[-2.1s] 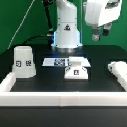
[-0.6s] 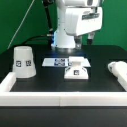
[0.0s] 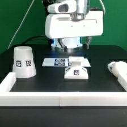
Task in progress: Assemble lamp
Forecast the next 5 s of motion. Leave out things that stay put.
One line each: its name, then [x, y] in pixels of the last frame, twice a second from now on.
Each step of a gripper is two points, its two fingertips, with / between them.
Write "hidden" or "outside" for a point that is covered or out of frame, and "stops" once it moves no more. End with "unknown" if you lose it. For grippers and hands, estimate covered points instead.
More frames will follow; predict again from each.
white lamp base: [76, 69] [76, 69] [76, 69] [76, 69] [77, 69] [77, 69] [87, 74] [101, 81] [107, 83] [110, 85] [110, 85]
gripper: [65, 51]/[84, 49] [64, 52]/[84, 51] [66, 57]/[86, 56] [67, 61]/[86, 60] [70, 63]/[84, 62] [70, 63]/[84, 62] [83, 69]/[98, 67] [94, 75]/[110, 72] [101, 77]/[119, 75] [102, 78]/[121, 76] [99, 69]/[121, 67]

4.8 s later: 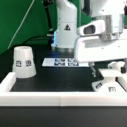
white light bulb: [118, 69] [118, 69] [118, 69] [118, 69] [118, 69] [118, 69] [118, 69] [118, 69] [118, 69] [115, 61] [111, 48]
gripper: [98, 75]/[122, 73] [101, 62]/[123, 59] [116, 61]/outside [112, 62]/outside [111, 61]/outside [110, 61]/outside [111, 65]/outside [111, 71]/outside [112, 72]/[126, 70] [107, 61]/[122, 59] [103, 52]/[119, 49]

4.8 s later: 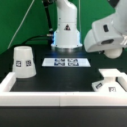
white light bulb: [111, 50] [111, 45] [110, 43] [110, 44] [111, 43] [113, 43] [114, 45] [114, 50] [114, 54] [114, 56] [114, 56]
gripper: [103, 52]/[119, 49] [104, 53]/[120, 50] [102, 44]/[120, 41] [101, 43]/[120, 41] [101, 42]/[120, 40] [103, 40]/[123, 39] [104, 43]/[123, 42] [104, 48]/[123, 47] [104, 54]/[123, 52] [105, 54]/[124, 53] [102, 52]/[125, 51]

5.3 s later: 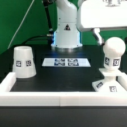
gripper: [104, 44]/[126, 43] [102, 47]/[124, 45] [101, 49]/[123, 46] [102, 51]/[124, 48] [103, 51]/[124, 48] [104, 51]/[123, 48] [104, 50]/[125, 49] [105, 50]/[126, 50] [108, 49]/[125, 50] [113, 49]/[124, 51] [108, 48]/outside

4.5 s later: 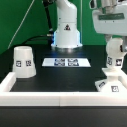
white light bulb: [115, 56] [115, 56] [115, 56] [114, 56] [114, 56] [114, 57] [113, 57] [113, 57] [114, 57] stops
gripper: [113, 49]/[124, 51] [108, 48]/outside [106, 49]/outside [105, 49]/outside [107, 51]/[124, 47] [113, 53]/[120, 48] [112, 53]/[119, 49] [109, 53]/[122, 49] [106, 52]/[125, 50] [103, 51]/[124, 51] [104, 50]/[123, 52]

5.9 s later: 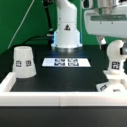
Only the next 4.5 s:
gripper: [105, 50]/[123, 54] [103, 51]/outside [102, 53]/outside [108, 54]/outside [113, 55]/[125, 51] [115, 56]/[121, 52] [114, 56]/[120, 52] [109, 55]/[126, 52] [107, 55]/outside [105, 54]/[126, 54]

